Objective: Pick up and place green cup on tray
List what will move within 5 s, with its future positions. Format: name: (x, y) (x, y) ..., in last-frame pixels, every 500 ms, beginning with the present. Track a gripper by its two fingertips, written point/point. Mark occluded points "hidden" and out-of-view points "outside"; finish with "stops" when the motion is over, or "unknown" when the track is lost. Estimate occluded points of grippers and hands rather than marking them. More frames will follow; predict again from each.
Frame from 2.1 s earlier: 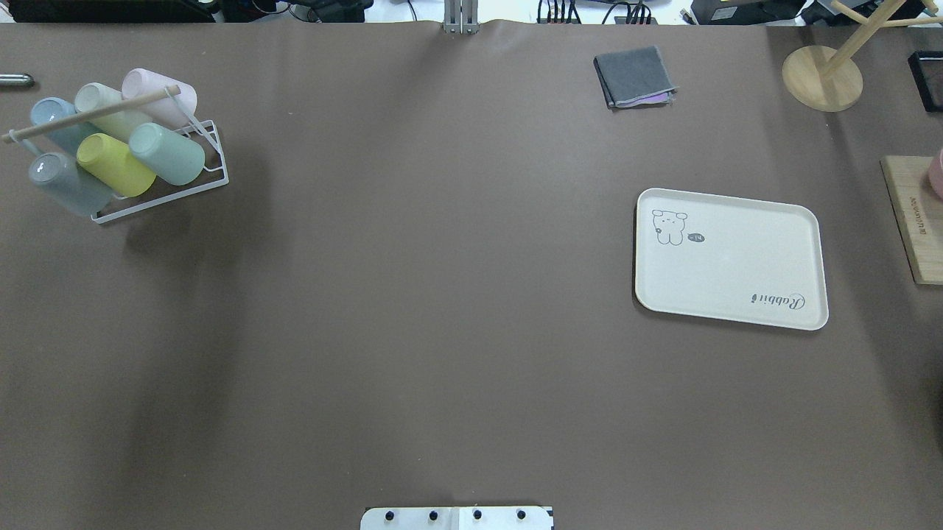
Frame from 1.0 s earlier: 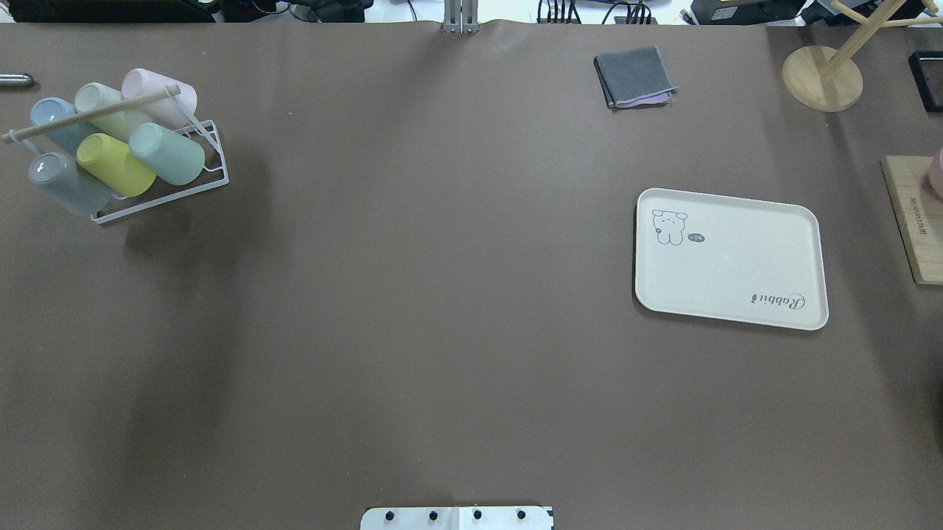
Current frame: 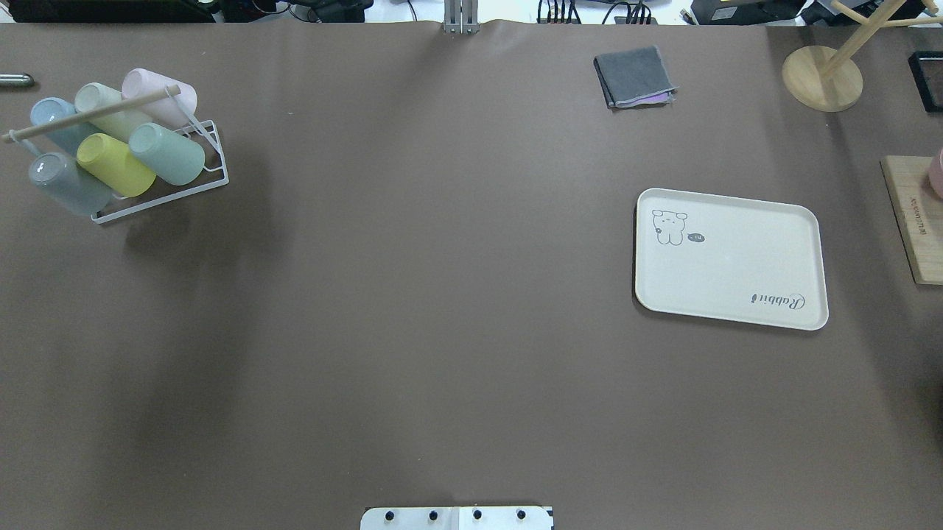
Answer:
white rabbit tray: (731, 259) (731, 259) (731, 259) (731, 259) (731, 259) (731, 259) (734, 265) (739, 275) (704, 261) (650, 233) (553, 235)
robot's left gripper: outside outside outside outside outside/(12, 125) (34, 22)/(59, 99) (120, 53)/(94, 114) (150, 98)/(104, 143) (163, 119)/(115, 158) (169, 121)/(122, 158) (175, 126)/(129, 160)
robot's right gripper: outside outside (938, 245)/outside (852, 252)/(907, 251) (808, 262)/(858, 263) (795, 263)/(838, 264) (804, 268)/(826, 268) (821, 278)/(824, 278) (805, 266)/(807, 266) (746, 228)/(748, 228) (641, 225)/(644, 225)

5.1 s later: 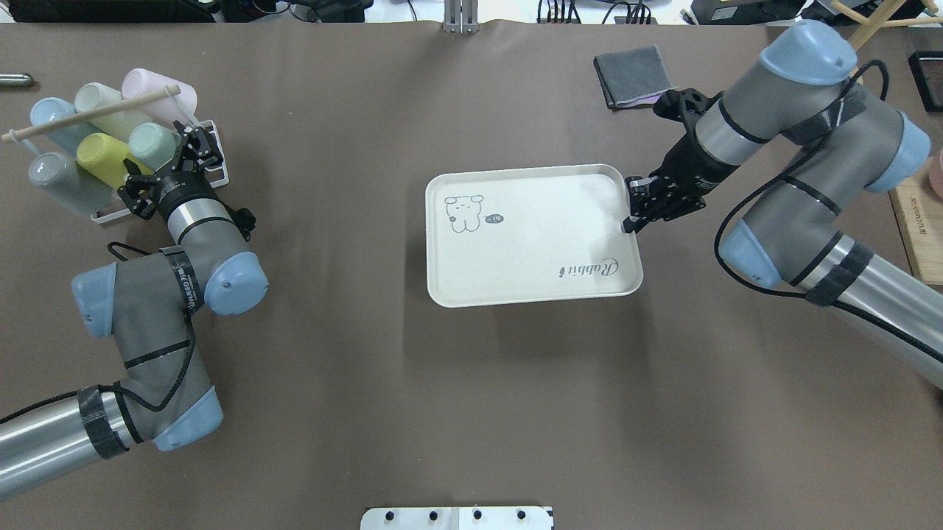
white rabbit tray: (533, 236) (497, 269) (461, 302) (454, 315) (457, 321) (454, 328) (452, 335) stops
green cup: (168, 153) (165, 152) (163, 152) (162, 151) (162, 150) (162, 150) (162, 150) (163, 148) (163, 146) (161, 141) (157, 136)
robot's left gripper: (177, 126)/(131, 161) (185, 130)/(140, 163) (188, 130)/(142, 162) (187, 133)/(142, 164) (189, 135)/(144, 166) (192, 136)/(146, 167) (192, 135)/(147, 166) (187, 136)/(153, 158) (187, 134)/(155, 156) (187, 131)/(154, 152) (186, 127)/(151, 147)
robot's right gripper: (623, 229)/(626, 230) (558, 270)/(561, 270) (548, 297)/(551, 298) (557, 311)/(560, 311) (557, 314)/(560, 314) (550, 321)/(553, 321) (548, 326)/(550, 326) (548, 324)/(561, 324) (579, 296)/(613, 300) (716, 233)/(767, 231) (928, 204)/outside

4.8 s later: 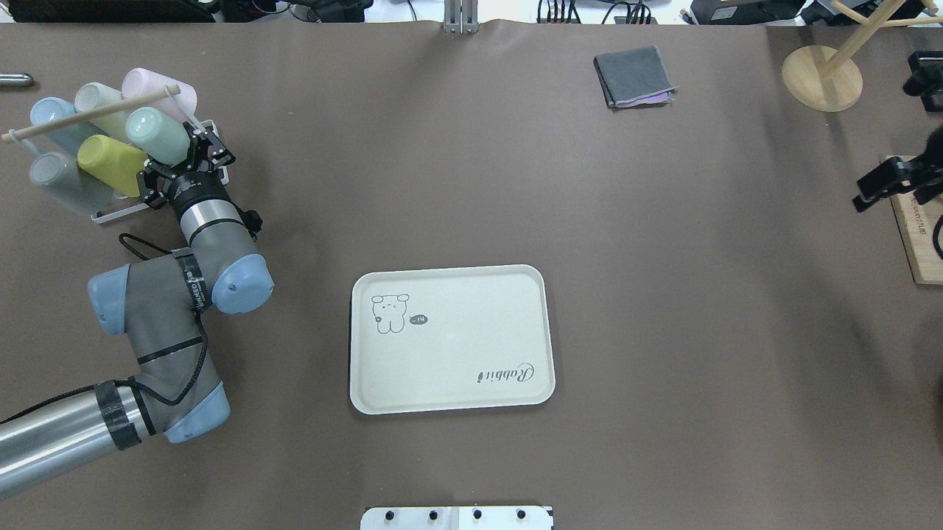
green cup: (159, 137) (151, 133) (137, 129) (120, 115) (117, 104) (143, 99) (190, 114) (252, 157) (315, 188) (378, 211) (437, 246)
robot's left gripper: (186, 128)/(153, 148) (181, 126)/(145, 145) (169, 123)/(130, 141) (155, 110)/(113, 127) (156, 99)/(113, 116) (186, 93)/(147, 114) (226, 101)/(196, 125) (283, 138)/(266, 170) (335, 167)/(333, 210) (393, 183)/(401, 231) (451, 226)/(465, 269)
robot's right gripper: (856, 207)/(912, 200) outside outside outside outside outside outside outside stops

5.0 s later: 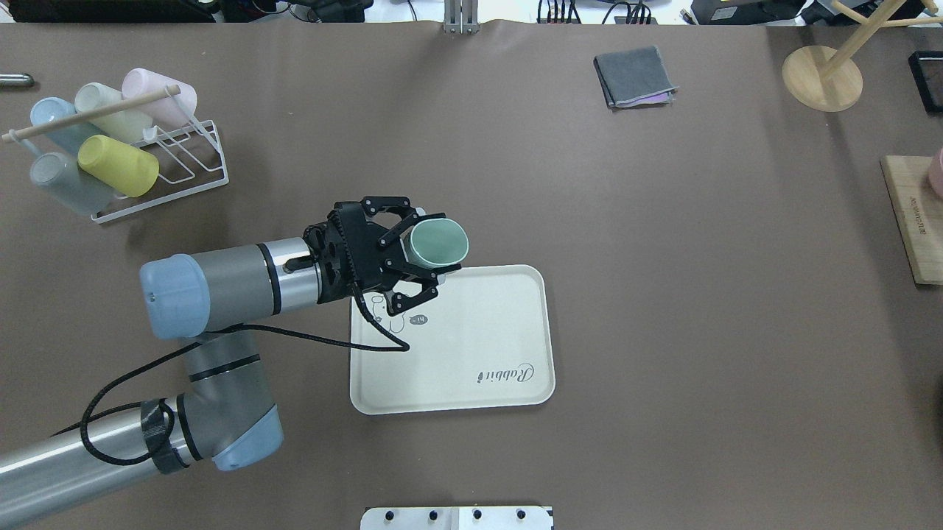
green cup: (435, 244) (463, 265) (463, 277) (458, 288) (454, 299) (456, 302) (457, 307) (447, 310) (434, 314) stops
robot's left gripper: (447, 221)/(460, 266) (473, 248)/(489, 285) (470, 251)/(483, 289) (460, 268)/(471, 306) (465, 277)/(476, 315) (471, 284)/(481, 323) (471, 286)/(481, 325) (460, 285)/(470, 330) (444, 282)/(456, 337) (437, 281)/(449, 337) (444, 271)/(457, 329)

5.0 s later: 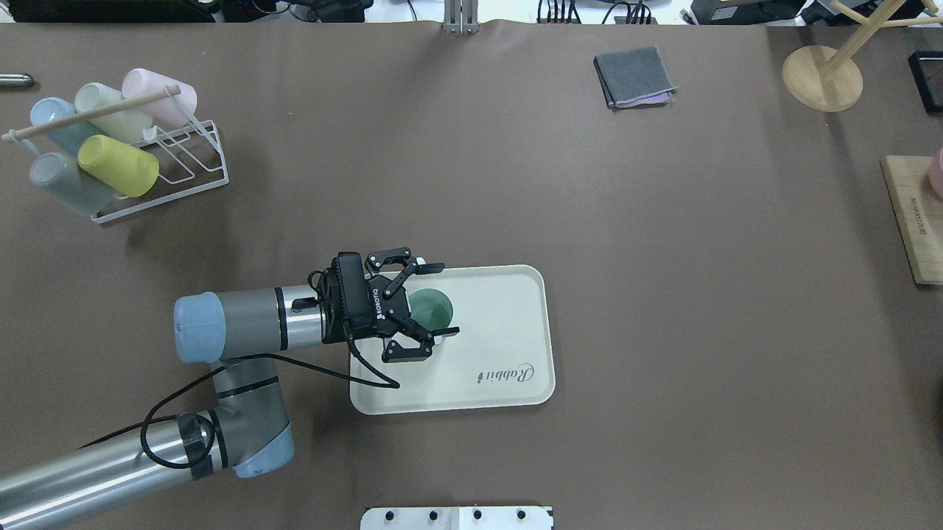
robot's left gripper: (442, 274)/(455, 332) (442, 229)/(461, 286) (396, 176)/(417, 230) (317, 132)/(341, 184) (245, 64)/(278, 119) (159, 30)/(202, 84) (6, 42)/(56, 85) outside outside outside outside

